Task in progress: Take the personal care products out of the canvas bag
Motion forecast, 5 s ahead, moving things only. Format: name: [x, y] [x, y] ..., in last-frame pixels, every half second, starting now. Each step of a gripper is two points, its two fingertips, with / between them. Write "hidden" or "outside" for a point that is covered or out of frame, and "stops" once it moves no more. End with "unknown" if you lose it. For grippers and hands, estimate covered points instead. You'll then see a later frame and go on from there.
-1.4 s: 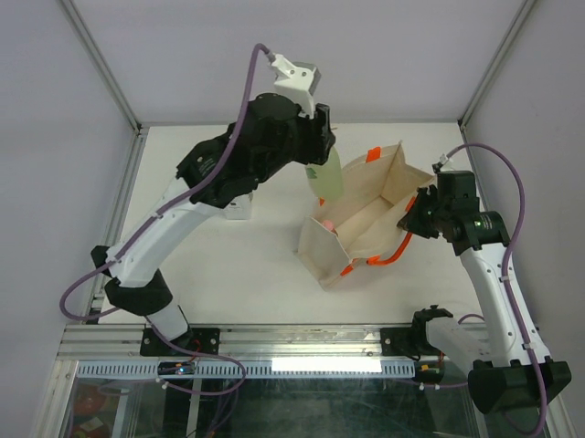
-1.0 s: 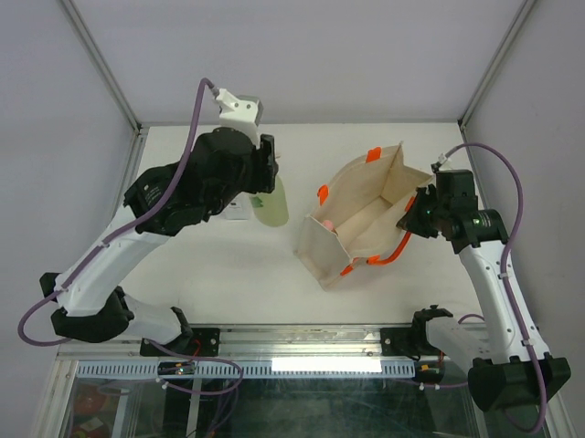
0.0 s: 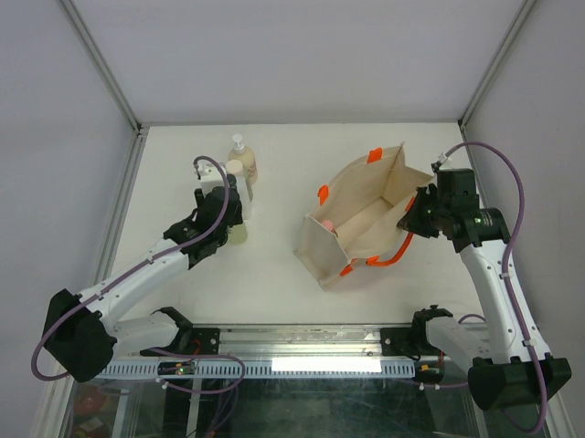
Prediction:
peach bottle with pink cap: [327, 238] [327, 238] [327, 238] [324, 240] hidden hidden hidden [319, 247] [319, 247] [318, 245] [316, 239]
canvas bag with orange handles: [361, 216] [361, 216] [360, 216] [356, 218] [354, 219] [355, 220] [356, 221] [356, 224] [356, 223] [353, 222] [346, 222]
robot's left gripper: [216, 207]/[233, 205] [223, 200]/[239, 198] [216, 195]/[248, 189] [285, 174]/[316, 177] [336, 213]/[359, 223] [320, 216]/[341, 226] [314, 217]/[333, 226] [308, 223]/[327, 232] [309, 229]/[325, 236] [312, 229]/[321, 234] [314, 224]/[323, 228]
robot's right gripper: [399, 224]/[399, 224] [389, 228]/[404, 233] [366, 239]/[389, 247] [342, 266]/[358, 267] [344, 266]/[361, 268] [336, 269]/[360, 268] stops

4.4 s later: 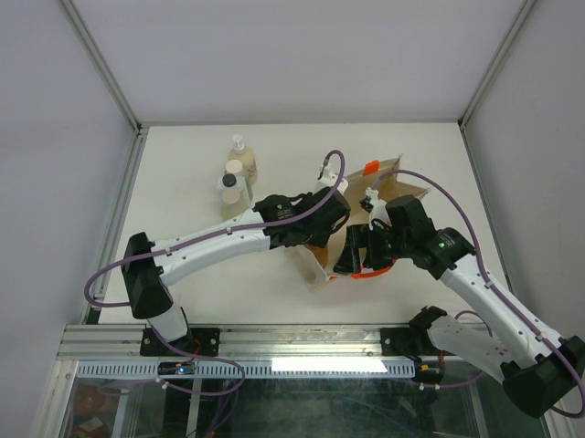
peach bottle with pink cap: [318, 246] [316, 241] [315, 230] [314, 219] [312, 208] [290, 202] [255, 226] [237, 245] [233, 234] stops
canvas bag with orange handles: [355, 223] [346, 222] [345, 221] [343, 220] [342, 218] [350, 212] [356, 211] stops
robot's left gripper: [311, 229]/[322, 234] [312, 228]/[321, 233] [327, 195]/[337, 199] [319, 183]/[330, 186] [299, 179]/[311, 182] [267, 173]/[279, 174] [241, 191]/[253, 193] [220, 225]/[231, 225] [216, 216]/[226, 214] [212, 213]/[236, 208] [192, 193]/[230, 182]
robot's right gripper: [334, 269]/[356, 265] [336, 268]/[358, 264] [341, 260]/[366, 259] [351, 243]/[376, 245] [369, 221]/[392, 225] [388, 205]/[412, 210] [390, 192]/[424, 198] [383, 173]/[418, 177] [381, 172]/[415, 175] [376, 169]/[409, 171] [375, 165]/[408, 167]

